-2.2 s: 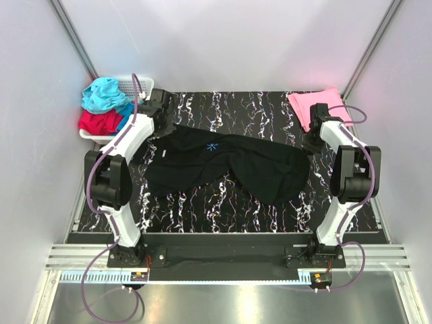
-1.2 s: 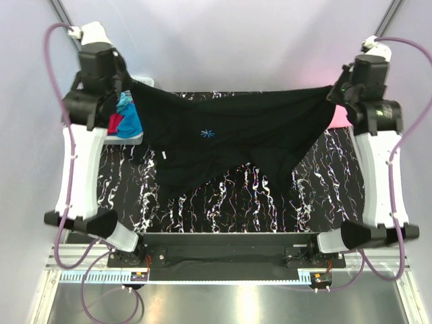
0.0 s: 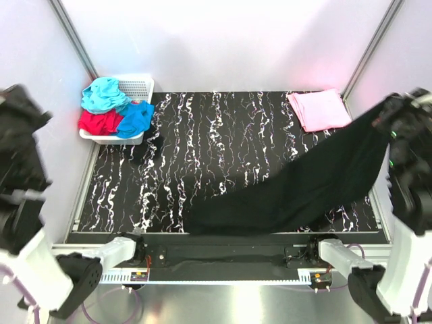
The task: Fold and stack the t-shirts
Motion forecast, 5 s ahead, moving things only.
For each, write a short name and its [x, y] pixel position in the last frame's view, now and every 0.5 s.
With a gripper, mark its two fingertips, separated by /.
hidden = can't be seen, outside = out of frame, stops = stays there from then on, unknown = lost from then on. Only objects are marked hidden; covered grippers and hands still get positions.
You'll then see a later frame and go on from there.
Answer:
black t-shirt with blue star: [311, 186] [311, 189] [310, 191] [309, 191] [308, 193] [307, 195] [306, 196] [306, 196] [290, 185] [248, 161] [227, 161]
left gripper: [18, 88]/[21, 86] [120, 108]/[128, 105] [211, 127]/[224, 125] [254, 145]/[270, 143] [268, 167]/[282, 165] [276, 176]/[290, 174] [279, 179]/[291, 175] [284, 178]/[289, 176] [261, 163]/[264, 162] [205, 119]/[207, 118] [162, 123]/[164, 120]
right gripper: [390, 97]/[392, 99] [355, 105]/[357, 107] [325, 113]/[327, 115] [319, 119]/[321, 122] [319, 143]/[321, 145] [329, 154]/[331, 157] [328, 160]/[330, 163] [328, 160]/[330, 163] [326, 153]/[328, 156] [322, 143]/[323, 145] [318, 133]/[319, 135]

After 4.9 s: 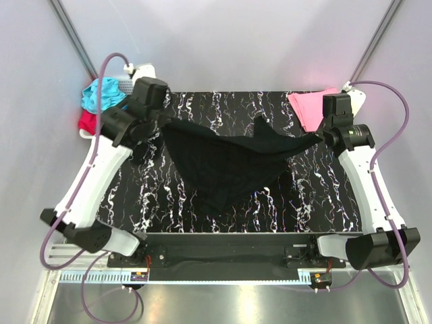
black t-shirt with blue star: [228, 161] [220, 163] [211, 160] [211, 152] [233, 155] [237, 169] [229, 158] [225, 151] [219, 145] [222, 149] [226, 154]
left gripper: [165, 124]/[167, 121] [146, 119]/[148, 117] [133, 103]/[135, 101] [114, 105]/[116, 102] [119, 92]/[121, 90] [161, 113]/[164, 111] [170, 104]/[173, 102] [123, 97]/[125, 94] [102, 87]/[104, 84] [84, 93]/[86, 90] [85, 103]/[88, 100]
right gripper: [317, 135]/[319, 138] [323, 118]/[324, 121] [324, 98]/[325, 101] [345, 98]/[346, 101] [367, 94]/[368, 97] [322, 111]/[323, 114] [315, 107]/[316, 111] [319, 104]/[320, 107] [340, 92]/[342, 96] [359, 98]/[361, 102] [356, 103]/[357, 107]

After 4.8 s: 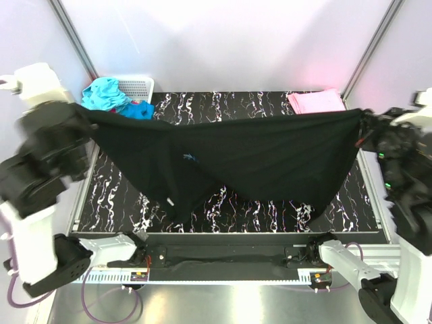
black t-shirt with blue star: [227, 160] [223, 142] [216, 135] [222, 157] [229, 164] [229, 152] stops
white laundry basket: [117, 111] [117, 111] [117, 111] [117, 111] [119, 111] [124, 111] [131, 113] stops
light turquoise t-shirt: [105, 96] hidden [105, 96] [105, 96] [105, 96] [109, 97] [113, 101] stops
red t-shirt: [100, 122] hidden hidden [100, 122] [102, 122] [108, 123] [117, 126] stops
blue t-shirt: [134, 119] [134, 119] hidden hidden hidden [142, 119] [151, 119] stops
left gripper: [77, 109]/[80, 107] [102, 91]/[105, 88] [61, 81]/[64, 78] [111, 85]/[113, 83] [163, 95]/[166, 94] [154, 104]/[158, 103] [162, 105]/[170, 102] [159, 99]/[171, 95] [157, 104]/[169, 99] [164, 119]/[176, 115] [170, 130]/[184, 125]
right gripper: [361, 111]/[362, 114] [346, 89]/[347, 92] [367, 84]/[369, 87] [338, 88]/[340, 91] [294, 93]/[296, 95] [280, 100]/[285, 103] [274, 111]/[286, 115] [272, 118]/[285, 122] [268, 120]/[283, 123] stops

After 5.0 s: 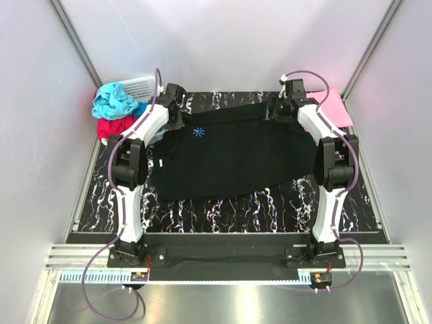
black t-shirt with blue star: [229, 152] [229, 152] [229, 152] [229, 152] [229, 152] [229, 152] [229, 152] [229, 151] [228, 142] [227, 139] [226, 138]
white laundry basket: [130, 113] [120, 113] [114, 113] stops
light turquoise t-shirt: [113, 101] [106, 99] stops
red t-shirt: [117, 126] [104, 125] [96, 124] stops
blue t-shirt: [149, 119] [134, 121] [129, 122] stops
left gripper: [170, 130]/[184, 126] [154, 131]/[168, 124] [146, 138]/[160, 130] [153, 147]/[168, 141] [160, 157]/[176, 152] [164, 172]/[181, 168] [170, 169]/[186, 163] [172, 162]/[187, 157] [171, 145]/[186, 139] [164, 135]/[178, 129] [157, 125]/[171, 118]
right gripper: [267, 119]/[281, 122] [269, 109]/[283, 112] [269, 109]/[283, 112] [274, 123]/[289, 128] [278, 138]/[294, 144] [278, 153]/[295, 160] [271, 152]/[287, 160] [262, 149]/[277, 156] [257, 143]/[271, 150] [258, 135]/[272, 141] [263, 125]/[278, 132]

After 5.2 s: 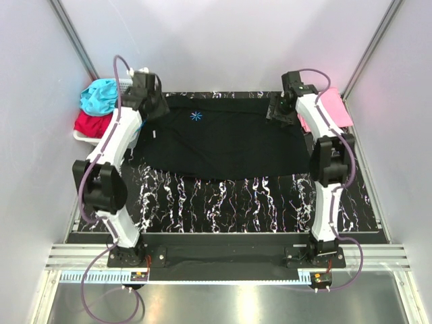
left gripper: [154, 119]/[169, 113] [156, 170]/[170, 164] [153, 170]/[167, 163] [151, 169]/[163, 162] [149, 169]/[159, 160] [154, 160]/[161, 152] [164, 143]/[169, 137] [170, 145]/[182, 137] [162, 147]/[174, 138] [159, 159]/[172, 148] [162, 161]/[177, 151]
right gripper: [267, 120]/[282, 126] [272, 148]/[288, 156] [255, 151]/[271, 156] [238, 153]/[253, 156] [221, 155]/[236, 156] [220, 155]/[235, 156] [219, 155]/[234, 156] [219, 155]/[234, 156] [220, 157]/[235, 157] [223, 155]/[238, 155] [227, 150]/[242, 149]

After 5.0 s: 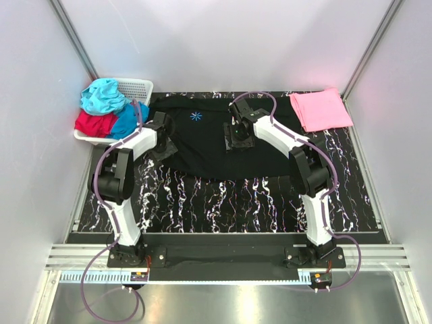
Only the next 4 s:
black t-shirt with blue star: [227, 137] [227, 137] [226, 139] [222, 142] [216, 148] stops
left gripper: [163, 161]/[177, 151] [164, 161]/[176, 153] [164, 169]/[172, 163] [160, 189]/[167, 183] [154, 207]/[164, 199] [153, 216]/[166, 207] [155, 222]/[169, 214] [158, 225]/[172, 216] [161, 224]/[175, 216]
right gripper: [227, 150]/[242, 149] [228, 149]/[243, 148] [228, 149]/[244, 148] [229, 150]/[245, 150] [230, 152]/[247, 152] [230, 157]/[246, 156] [227, 162]/[244, 160] stops

